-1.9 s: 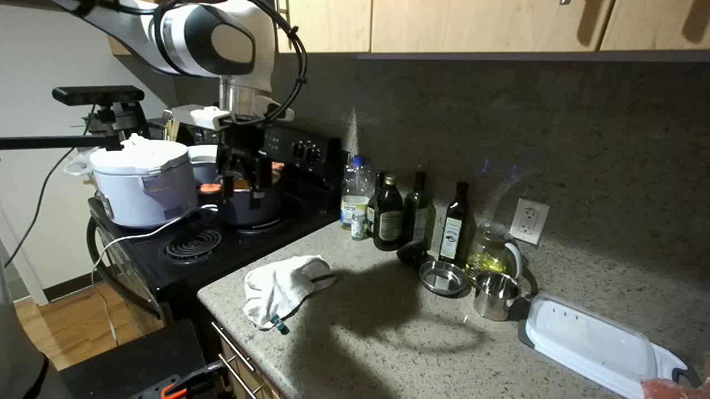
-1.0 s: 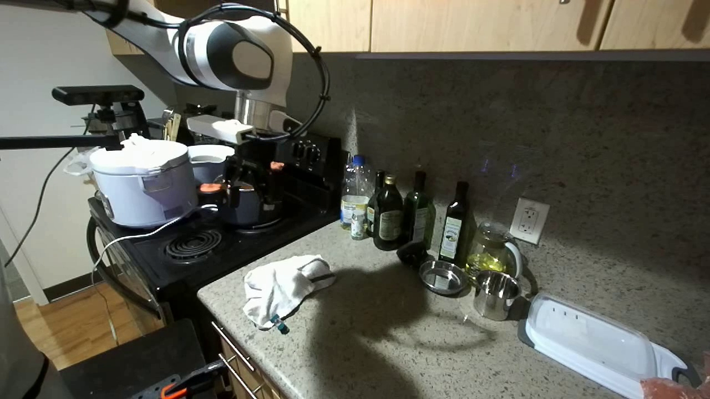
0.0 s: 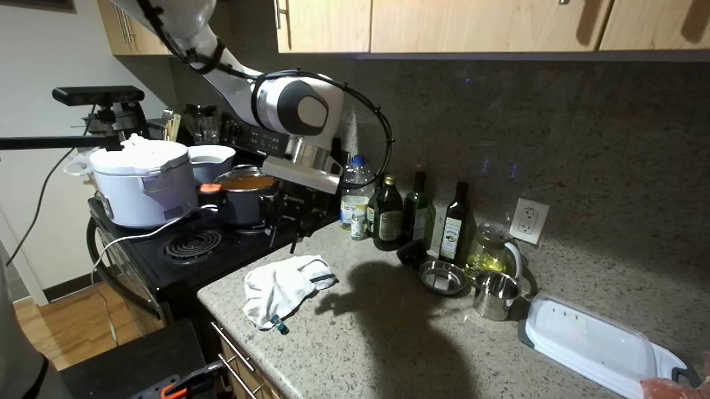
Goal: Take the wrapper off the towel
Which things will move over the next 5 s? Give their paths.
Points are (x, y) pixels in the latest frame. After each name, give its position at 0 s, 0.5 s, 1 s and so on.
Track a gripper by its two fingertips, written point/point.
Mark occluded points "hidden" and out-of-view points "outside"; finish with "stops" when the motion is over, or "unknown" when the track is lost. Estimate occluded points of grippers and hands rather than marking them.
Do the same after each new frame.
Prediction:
gripper: (292, 251)/(271, 245) (301, 268)/(300, 268) (298, 291)/(297, 290) (297, 294)/(296, 294) (298, 294)/(298, 294) (295, 297)/(294, 297) (289, 303)/(288, 303) (288, 314)/(288, 314) (286, 322)/(286, 322) (276, 321)/(276, 321) (263, 320)/(263, 319)

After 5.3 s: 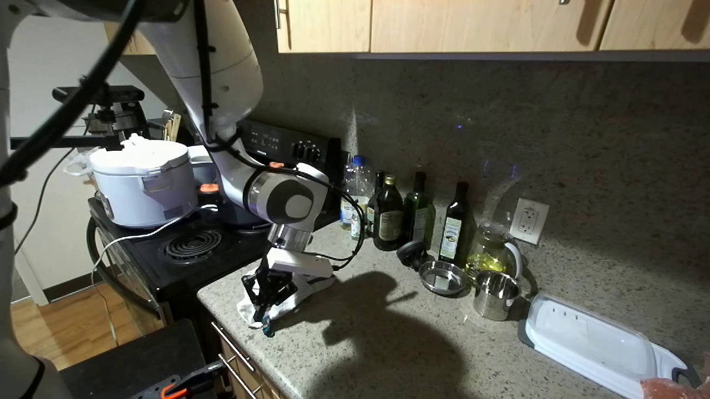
gripper: (259, 319)/(258, 319) (268, 318)/(268, 318) (274, 319)/(273, 319) (274, 319)/(270, 319) (274, 320)/(264, 321) (272, 323)/(261, 324) (276, 327)/(249, 328) (264, 332)/(257, 332) (260, 333)/(259, 333) (263, 330)/(251, 331) (271, 325)/(245, 326)

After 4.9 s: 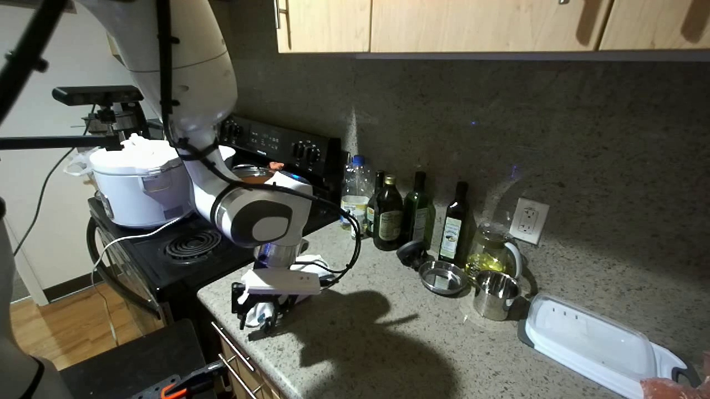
teal candy wrapper: (265, 326) (258, 325) (253, 325) (245, 324) (237, 323) (253, 312) (271, 300) (290, 300) (306, 304) stops
white towel: (280, 289) (278, 289) (276, 290) (274, 290) (272, 289) (278, 286) (285, 282) (290, 280) stops
gripper: (272, 324)/(244, 326) (261, 327)/(256, 327) (257, 327)/(256, 327) (255, 326)/(254, 326) (241, 325)/(240, 325) (237, 321)/(237, 321) (263, 304)/(262, 304) (299, 285)/(299, 285) (308, 308)/(308, 308) (308, 310)/(308, 310) (314, 308)/(298, 309)

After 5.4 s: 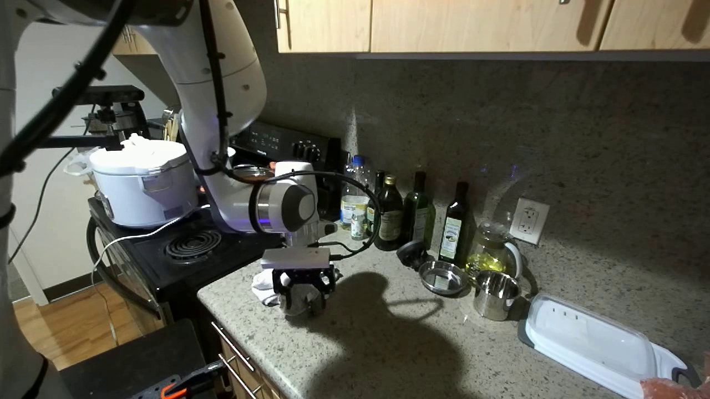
teal candy wrapper: (308, 304) (308, 304) (308, 304) (309, 302) (309, 297) (307, 295) (304, 294) (308, 312) (309, 323) stops
gripper: (323, 305)/(291, 306) (327, 314)/(300, 314) (324, 312)/(314, 312) (320, 310)/(310, 310) (320, 300)/(310, 300) (312, 298)/(301, 298) (306, 295)/(294, 295) (309, 287)/(296, 287) (303, 291)/(302, 291) (303, 292)/(303, 292) (306, 300)/(306, 300)

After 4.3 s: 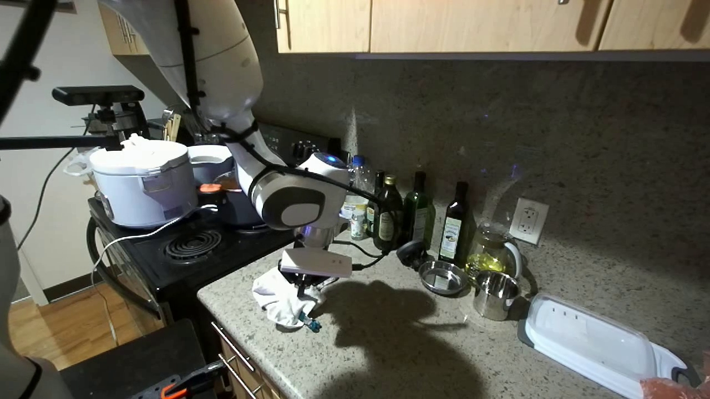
gripper: (301, 294)/(301, 294) (306, 295)/(306, 295) (309, 304)/(309, 304) (317, 311)/(312, 312) (327, 306)/(310, 309) (323, 314)/(306, 315) (321, 320)/(303, 321) (322, 321)/(303, 324) (320, 324)/(304, 326) (312, 330)/(305, 331) (312, 330)/(306, 331)

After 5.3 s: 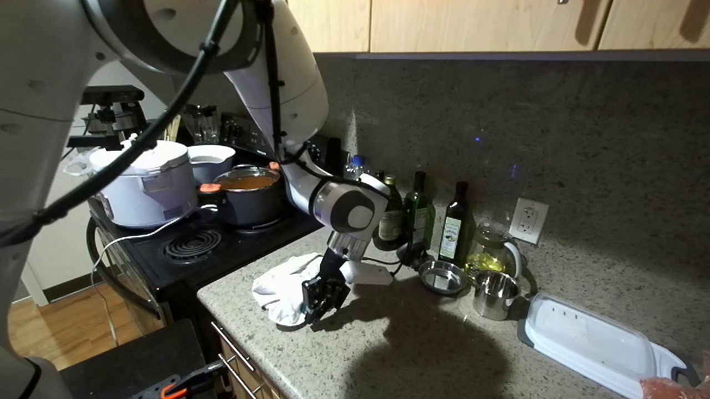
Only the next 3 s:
teal candy wrapper: (307, 314) (317, 297) (314, 300) (328, 307) (337, 315) (339, 324) (341, 332)
gripper: (315, 321)/(309, 322) (325, 299)/(318, 300) (320, 307)/(312, 308) (334, 305)/(326, 306) (345, 331)/(337, 331) (350, 333)/(331, 331) (357, 328)/(318, 323)

